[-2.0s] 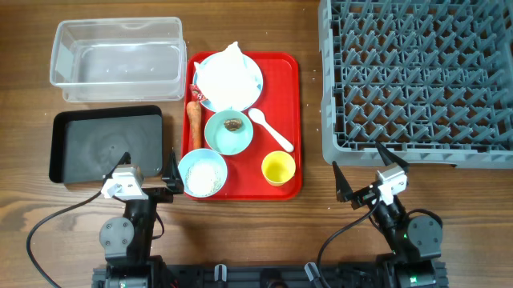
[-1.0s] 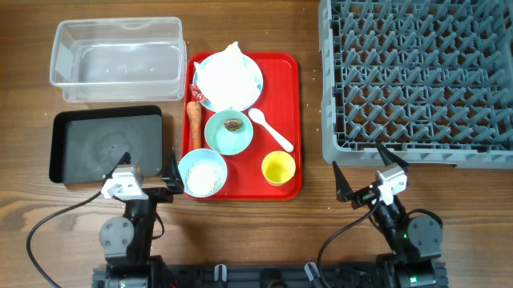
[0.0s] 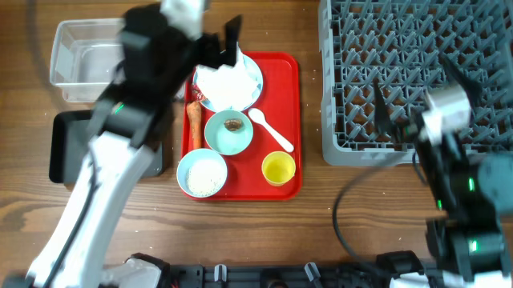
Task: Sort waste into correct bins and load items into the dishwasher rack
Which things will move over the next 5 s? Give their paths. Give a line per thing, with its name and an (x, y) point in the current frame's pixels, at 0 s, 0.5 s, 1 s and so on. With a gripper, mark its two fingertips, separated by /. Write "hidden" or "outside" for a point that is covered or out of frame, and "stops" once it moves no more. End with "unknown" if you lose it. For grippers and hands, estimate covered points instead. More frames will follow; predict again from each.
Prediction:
white crumpled napkin: (227, 78) (228, 79) (228, 80) (216, 74) (144, 52) (147, 62) stops
red wrapper: (200, 93) (201, 94) (202, 95) (199, 92) (133, 73) (121, 77) hidden hidden (120, 77) stops
light blue plate: (228, 82) (228, 82) (228, 82) (228, 82) (228, 82) (228, 82) (228, 82) (228, 82) (230, 83) (245, 79) (279, 40)
green bowl: (228, 132) (228, 132) (228, 132) (228, 132) (228, 132) (228, 132) (228, 132) (228, 132) (229, 133) (234, 137) (237, 140)
brown food scrap: (232, 125) (232, 125) (232, 125) (232, 125) (232, 125) (232, 125) (232, 125) (232, 125) (233, 126) (238, 130) (245, 132)
white spoon: (270, 130) (270, 130) (270, 130) (270, 130) (270, 130) (270, 130) (270, 130) (270, 130) (271, 131) (277, 136) (281, 137)
robot's left gripper: (180, 4)/(231, 19) (225, 40)/(265, 49) (209, 71)/(243, 79) (232, 83)/(232, 83) (121, 27)/(121, 27) (116, 55)/(152, 47) (174, 67)/(217, 63) (128, 64)/(168, 45) stops
robot's right gripper: (376, 79)/(442, 56) (336, 74)/(377, 49) (335, 83)/(375, 61) (335, 83)/(376, 62) (335, 83)/(376, 62) (335, 86)/(375, 65) (335, 81)/(376, 61) (281, 41)/(311, 42) (261, 82)/(273, 82) (276, 86)/(277, 86) (304, 29)/(305, 29)

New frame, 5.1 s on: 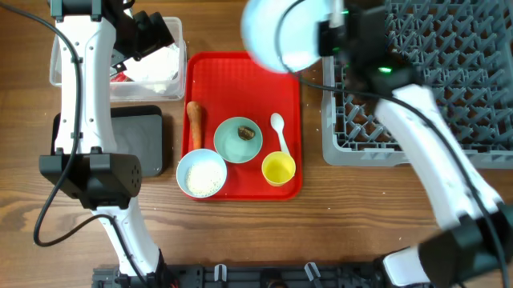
light blue plate: (285, 32) (443, 18) (411, 42) (418, 43) stops
orange carrot: (195, 127) (195, 127) (195, 127) (195, 127) (195, 127) (196, 127) (201, 128) (190, 126) (147, 131) (113, 143) (115, 144)
robot's left gripper: (129, 66)/(168, 46) (129, 66)/(168, 46) (129, 66)/(168, 46) (129, 66)/(168, 46) (174, 81)/(194, 73) (186, 120)/(206, 113) (197, 124)/(214, 123) (189, 115)/(195, 115) (103, 131)/(107, 127) (103, 159)/(119, 129) (161, 97)/(202, 90)
robot's right gripper: (339, 14)/(340, 14) (500, 5)/(500, 5) (438, 20)/(461, 12) (417, 18)/(469, 19) (363, 40)/(404, 42) (365, 42)/(407, 43) (365, 44)/(406, 43) (365, 44)/(406, 43) (365, 44)/(406, 43) (364, 49)/(405, 49) (364, 50)/(405, 50)

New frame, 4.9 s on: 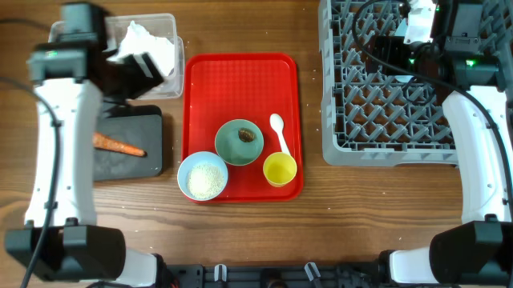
green bowl: (239, 142) (241, 141) (243, 140) (223, 113) (144, 118) (120, 121) (113, 120) (146, 116) (204, 109) (227, 105) (226, 103)
brown food scrap: (247, 135) (249, 135) (251, 135) hidden (121, 122) (121, 133) (120, 146) hidden hidden hidden (116, 166)
robot's left gripper: (120, 102)/(158, 80) (246, 116)/(279, 126) (261, 132)/(275, 135) (248, 120)/(248, 120) (151, 97)/(151, 97) (105, 112)/(105, 112) (91, 109)/(91, 109) (99, 106)/(99, 106) (238, 84)/(238, 84) (222, 106)/(251, 109) (218, 171)/(240, 170)
robot's right gripper: (364, 50)/(405, 50) (364, 52)/(405, 52) (363, 54)/(405, 54) (363, 54)/(405, 54) (364, 54)/(405, 54) (363, 56)/(404, 56) (363, 57)/(404, 57) stops

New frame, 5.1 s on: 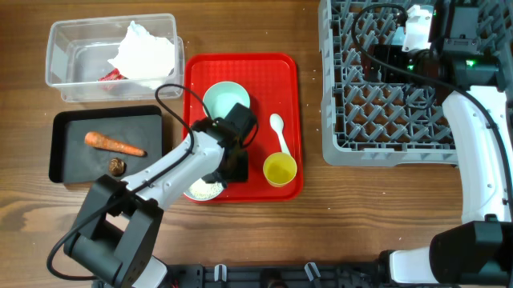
orange carrot: (115, 144) (115, 144) (115, 144) (116, 144) (123, 132) stops
light blue bowl: (203, 176) (181, 169) (112, 148) (89, 138) (67, 124) (61, 119) (109, 130) (170, 142) (221, 153) (215, 152) (214, 152)
white rice: (205, 181) (183, 174) (111, 153) (86, 150) (83, 157) stops
robot's left gripper: (220, 176)/(239, 176) (227, 164)/(227, 164) (135, 129)/(135, 129) (88, 124)/(88, 124) (62, 115)/(62, 115) (52, 112)/(52, 112) (56, 114)/(56, 114) (220, 135)/(220, 135) (246, 156)/(246, 156) (225, 155)/(249, 155) (234, 116)/(269, 119)

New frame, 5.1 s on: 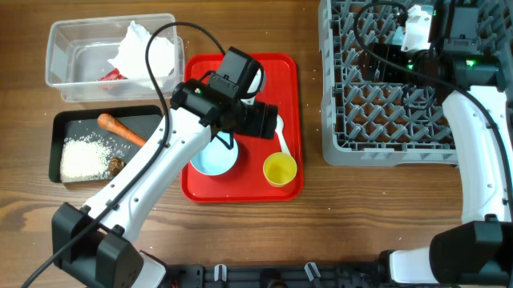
green bowl: hidden hidden (216, 103) (215, 102) hidden hidden hidden (364, 4) (362, 3) (364, 2) (367, 2)
robot's left gripper: (239, 119)/(275, 125) (180, 100)/(215, 91) (143, 104)/(176, 89) (137, 106)/(173, 89) stops
robot's right gripper: (359, 60)/(398, 63) (295, 54)/(329, 56) (231, 100)/(252, 105) (234, 105)/(234, 105) (306, 34)/(307, 34) outside outside outside outside outside outside

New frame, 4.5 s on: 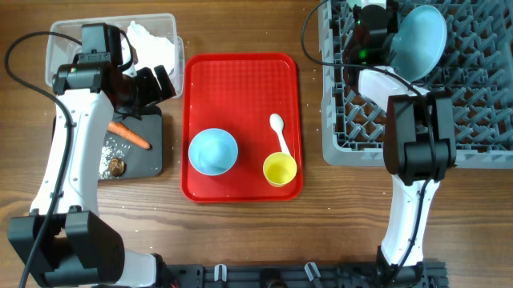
green bowl: (364, 2) (367, 2) (371, 1) (373, 1) (370, 1) (366, 1) (366, 1) (364, 2) (362, 1) (371, 1) (383, 0)
robot's right gripper: outside outside outside outside/(408, 1) outside outside/(382, 1) outside/(395, 5) (385, 6)/(386, 6) (383, 5)/(385, 6) (384, 3)/(384, 3) outside

